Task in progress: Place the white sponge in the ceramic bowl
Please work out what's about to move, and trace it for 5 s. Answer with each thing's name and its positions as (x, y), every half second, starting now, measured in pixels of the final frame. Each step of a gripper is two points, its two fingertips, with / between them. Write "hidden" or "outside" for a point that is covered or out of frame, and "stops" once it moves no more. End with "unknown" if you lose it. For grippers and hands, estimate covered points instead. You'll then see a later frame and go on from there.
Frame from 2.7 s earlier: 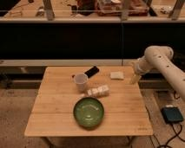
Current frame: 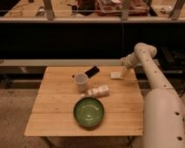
white sponge: (117, 75) (117, 75) (117, 75) (116, 75) (116, 75) (116, 75) (116, 75) (115, 75) (115, 76) (116, 77) (110, 75)
robot's right gripper: (121, 76)/(120, 61) (119, 79)/(118, 65) (117, 79)/(116, 69) (117, 80)/(116, 66) (117, 80)/(116, 67) (117, 81)/(116, 68) (118, 83)/(117, 70) (118, 79)/(117, 74) (118, 78)/(118, 77) (119, 78)/(119, 77) (119, 76)/(119, 75)

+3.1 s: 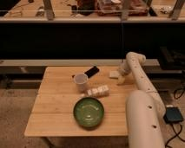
white sponge: (116, 75) (115, 75) (115, 76) (115, 76) (109, 75) (104, 74) (101, 86) (97, 101) (94, 110) (93, 112) (93, 113)
robot's right gripper: (118, 82)/(117, 71) (118, 78)/(118, 75) (119, 78)/(119, 77) (119, 78)/(119, 77) (119, 75)/(119, 74) (111, 73)/(110, 72) (102, 83)/(102, 82) (103, 99)/(102, 98) (97, 108)/(96, 105) (100, 115)/(94, 101) (100, 116)/(94, 101)

